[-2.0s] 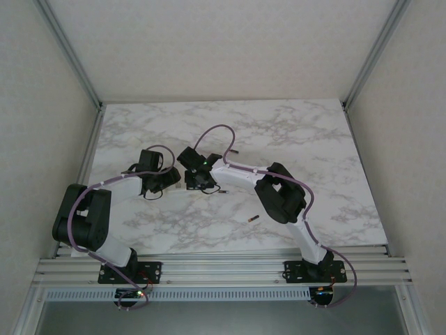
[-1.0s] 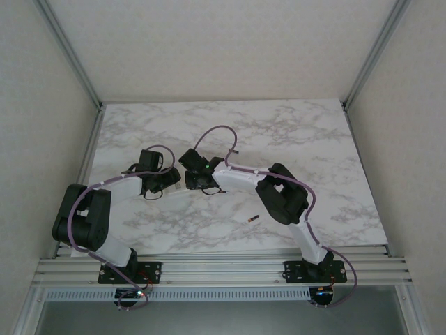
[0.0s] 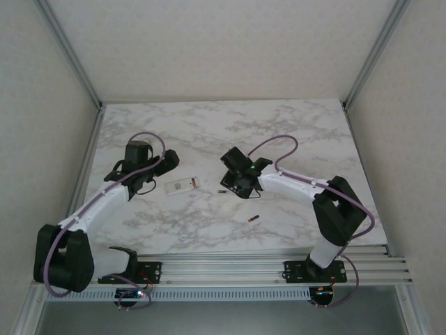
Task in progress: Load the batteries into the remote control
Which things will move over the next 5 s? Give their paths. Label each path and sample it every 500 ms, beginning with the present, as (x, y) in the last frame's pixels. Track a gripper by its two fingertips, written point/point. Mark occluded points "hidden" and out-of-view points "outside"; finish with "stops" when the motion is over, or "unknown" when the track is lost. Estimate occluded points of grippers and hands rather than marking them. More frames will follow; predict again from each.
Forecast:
black and copper battery: (222, 191) (222, 191) (222, 191) hidden (196, 184) (196, 184) hidden hidden (197, 184) hidden hidden
robot's left gripper: (154, 168)/(173, 158) (151, 173)/(172, 163) (152, 174)/(172, 164) (159, 181)/(179, 172) (164, 193)/(179, 186) (163, 190)/(177, 181) stops
robot's right gripper: (226, 184)/(236, 190) (223, 187)/(230, 197) (225, 188)/(227, 193) (220, 175)/(222, 176) (192, 171)/(195, 170) (193, 176)/(195, 175) (193, 179)/(198, 177) (196, 176)/(201, 175) (195, 176)/(199, 176) (196, 180)/(199, 180) (195, 184)/(199, 183)

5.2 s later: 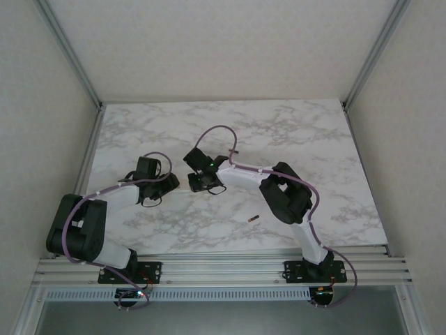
white battery cover: (136, 142) (136, 142) (136, 142) (136, 142) (136, 142) (136, 142) (136, 142) (136, 142) (136, 142) (137, 145) (140, 152)
robot's left gripper: (164, 190)/(175, 183) (165, 189)/(175, 183) (165, 189)/(175, 183) (165, 189)/(175, 183) (165, 190)/(175, 183) (165, 189)/(175, 183) (165, 189)/(175, 183) (163, 189)/(176, 180) (138, 151)/(158, 139) (122, 139)/(141, 130) (129, 142)/(141, 139)
robot's right gripper: (195, 186)/(199, 185) (195, 183)/(201, 182) (196, 178)/(200, 177) (196, 180)/(199, 180) (196, 183)/(198, 183) (196, 184)/(198, 184) (194, 182)/(198, 182) (194, 186)/(196, 186) (198, 171)/(202, 171) (214, 166)/(225, 168) (218, 164)/(229, 165)

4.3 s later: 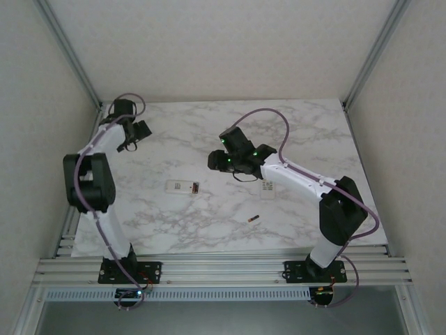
white battery cover: (136, 142) (139, 149) (142, 156) (152, 164) (166, 151) (182, 134) (198, 117) (203, 112) (206, 110) (208, 109) hidden
robot's left gripper: (125, 144)/(144, 133) (124, 142)/(141, 137) (135, 149)/(142, 146) (146, 160)/(151, 158) (155, 155)/(155, 155) (189, 118)/(189, 118) (201, 123)/(201, 123) (209, 118)/(209, 118) (212, 120)/(212, 120) (214, 123)/(214, 123) (202, 115)/(217, 142)
robot's right gripper: (212, 162)/(223, 164) (218, 165)/(229, 166) (219, 162)/(230, 164) (224, 164)/(235, 166) (227, 164)/(238, 167) (233, 132)/(248, 141) (218, 110)/(221, 126) (205, 108)/(204, 121) (202, 112)/(204, 122) (203, 116)/(206, 122) (219, 106)/(223, 112)

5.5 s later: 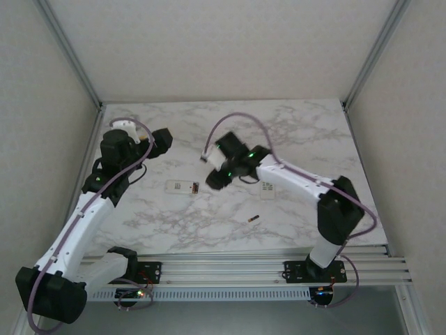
robot's left gripper: (145, 138)/(167, 131) (147, 160)/(167, 151) (147, 163)/(168, 154) (148, 167)/(169, 157) (149, 168)/(169, 158) (148, 169)/(169, 160) (148, 171)/(168, 161) (147, 171)/(167, 161) (147, 171)/(167, 161) (147, 172)/(167, 163) (153, 187)/(170, 179)
robot's right gripper: (211, 181)/(218, 172) (215, 215)/(218, 200) (214, 209)/(220, 192) (215, 215)/(221, 199) (214, 215)/(217, 201) (210, 208)/(212, 197) (192, 190)/(195, 179) (195, 192)/(198, 180) (194, 194)/(197, 181) (192, 192)/(197, 178) (200, 177)/(210, 175)

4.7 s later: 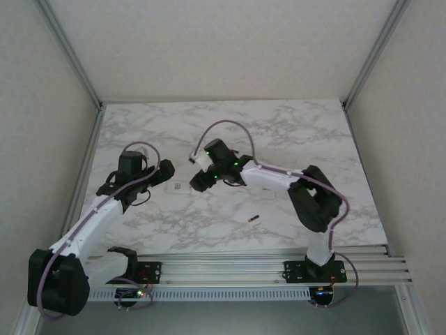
robot's left gripper: (148, 176)/(168, 167) (155, 192)/(170, 184) stops
robot's right gripper: (193, 182)/(203, 171) (200, 181)/(211, 180) (196, 183)/(206, 182) (196, 179)/(205, 179) (197, 178)/(210, 177) (194, 183)/(208, 183) (191, 185)/(204, 185) (193, 186)/(202, 186) (198, 180)/(205, 182) stops

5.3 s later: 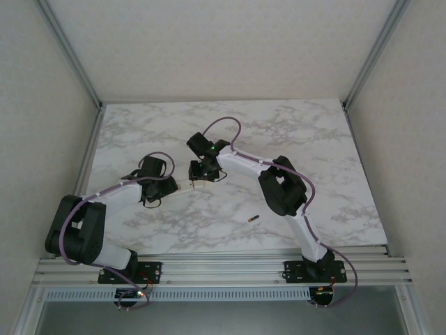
robot's right gripper: (194, 178)/(203, 178) (191, 177)/(200, 177) (193, 180)/(202, 180) (192, 180)/(203, 181) (194, 181)/(205, 182) (195, 182)/(205, 183) (198, 180)/(206, 181) (196, 185)/(204, 186) (197, 187)/(203, 187) stops

